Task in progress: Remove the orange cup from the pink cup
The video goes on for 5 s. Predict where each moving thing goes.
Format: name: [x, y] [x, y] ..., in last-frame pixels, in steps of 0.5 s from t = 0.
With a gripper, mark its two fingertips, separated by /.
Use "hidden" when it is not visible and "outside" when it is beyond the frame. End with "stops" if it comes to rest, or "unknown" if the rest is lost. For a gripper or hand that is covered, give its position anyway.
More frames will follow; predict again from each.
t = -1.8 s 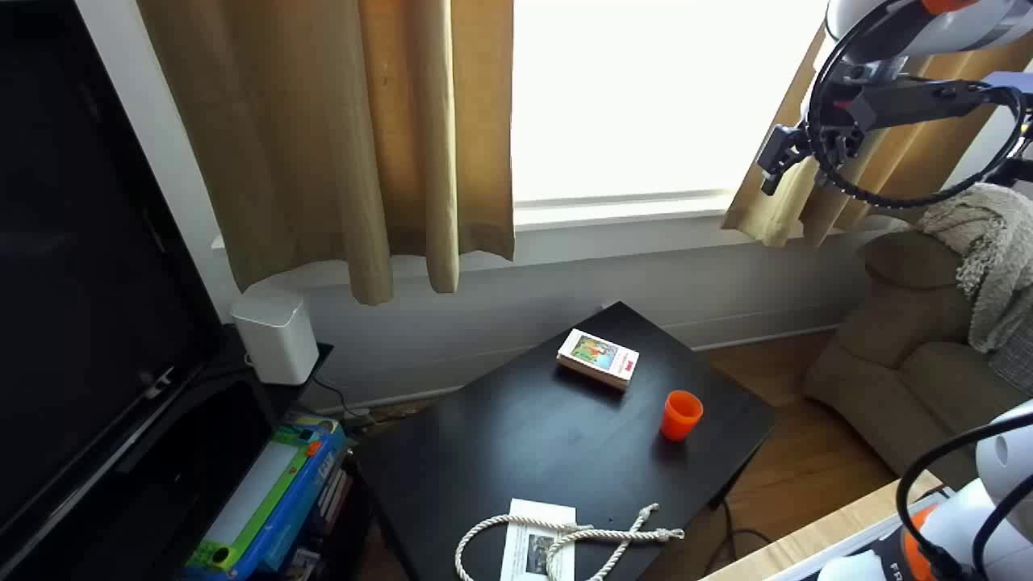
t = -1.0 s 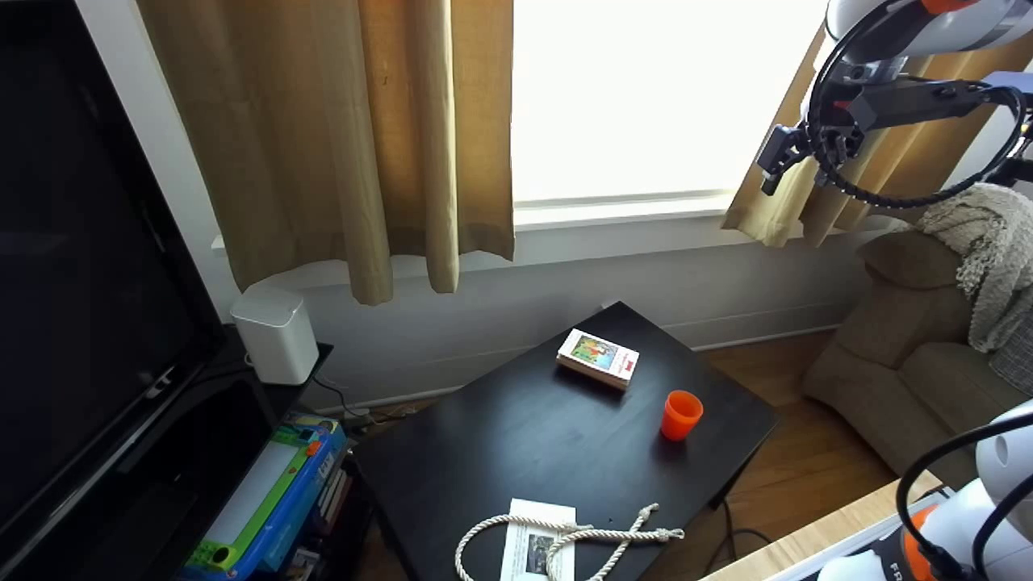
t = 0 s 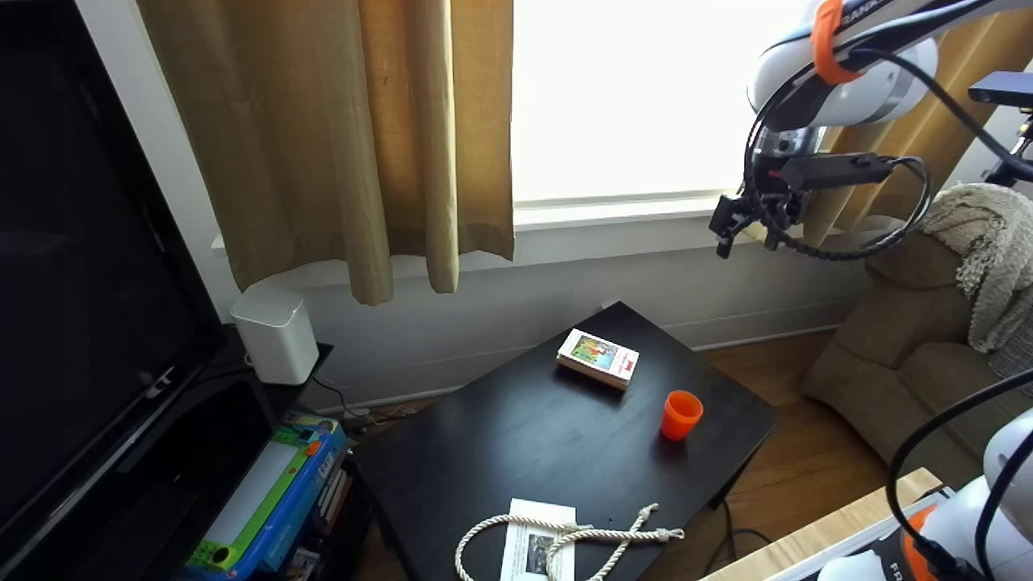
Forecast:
gripper: [769, 247]/[726, 255] [723, 315]/[684, 322] [710, 345]/[673, 353] [708, 349]/[671, 356] [695, 376]/[660, 384] [684, 390]/[651, 397] [681, 395]/[648, 402] [680, 400]/[647, 407] [684, 407]/[656, 414] [684, 412]/[666, 416] [686, 415]/[677, 417]

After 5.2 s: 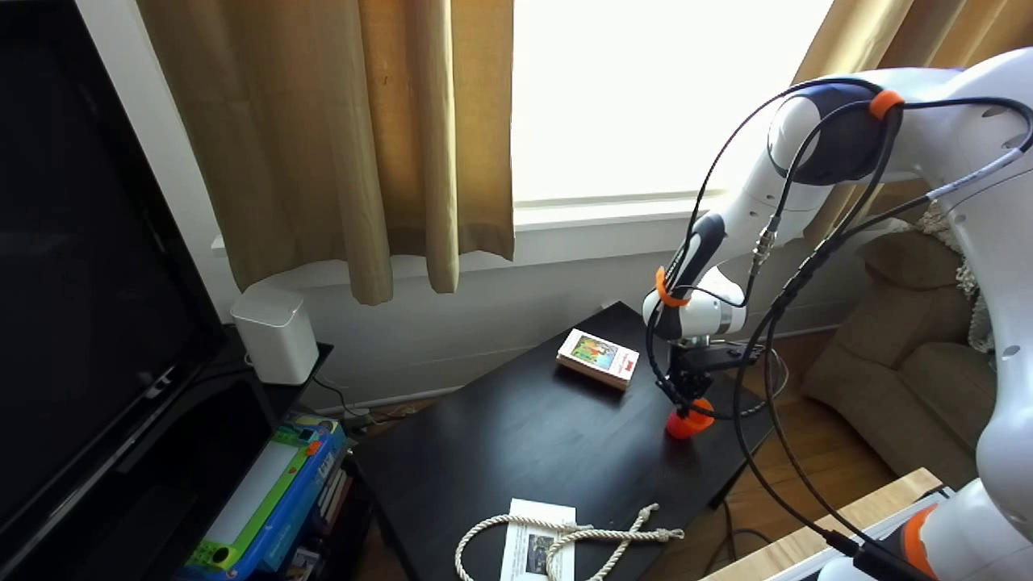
orange cup: [691, 416] [692, 411] [689, 402] [683, 393] [675, 386] [663, 387] [652, 395] [642, 400] [630, 403] stops
gripper: [684, 416]/[682, 416] [685, 412]/[684, 412] [682, 394]/[680, 395] [677, 384]/[675, 384] [667, 381]/[665, 381] [657, 381]/[655, 381] [646, 393]/[644, 393] [636, 397]/[634, 397] [624, 400]/[622, 400] [630, 388]/[609, 389] [657, 348]/[622, 349]

